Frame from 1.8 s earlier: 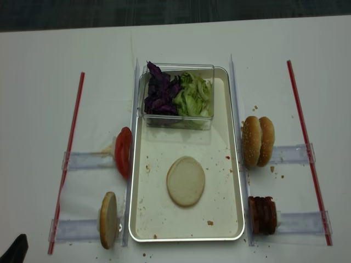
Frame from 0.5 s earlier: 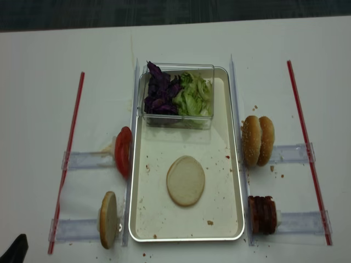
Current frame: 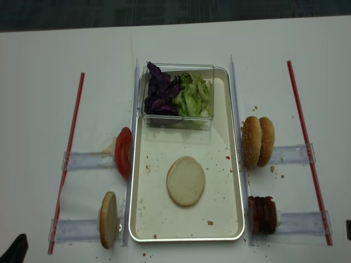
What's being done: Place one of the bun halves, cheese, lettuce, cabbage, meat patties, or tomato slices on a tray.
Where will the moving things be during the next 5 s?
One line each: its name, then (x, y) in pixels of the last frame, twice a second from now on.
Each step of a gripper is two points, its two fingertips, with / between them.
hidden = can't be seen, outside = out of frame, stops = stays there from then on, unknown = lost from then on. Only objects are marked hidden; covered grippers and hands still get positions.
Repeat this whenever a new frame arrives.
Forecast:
right gripper: outside outside (331, 239)/(347, 243) (328, 238)/(344, 241) (323, 231)/(339, 232) (318, 173)/(337, 174) (314, 110)/(335, 110) (302, 89)/(321, 89) (272, 71)/(290, 71) (243, 79)/(258, 80) (215, 90)/(226, 92)

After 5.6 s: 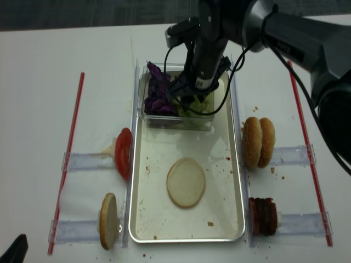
green lettuce leaf: (192, 104) (191, 95) (190, 85) (189, 71) (199, 76) (230, 113) (226, 126) (201, 161) (191, 175) (189, 178) (188, 177)
right gripper: (184, 102)/(190, 105) (183, 91)/(188, 94) (182, 80)/(186, 83) (181, 67)/(185, 70) (190, 71)/(194, 75) (217, 107)/(222, 111) (211, 119)/(215, 123) (185, 155)/(190, 159) (178, 172)/(183, 176) (177, 178)/(185, 176) (175, 180)/(189, 170)

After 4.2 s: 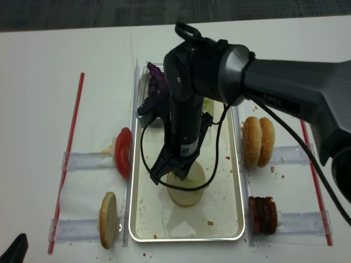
right gripper: (178, 176)/(183, 180) (176, 179)/(187, 174) (175, 181)/(191, 167) (172, 180)/(194, 158) (201, 148)/(224, 131) (231, 116)/(257, 103) (260, 84)/(289, 76) (290, 72)/(319, 70) (294, 84)/(323, 82) (311, 150)/(343, 149) outside

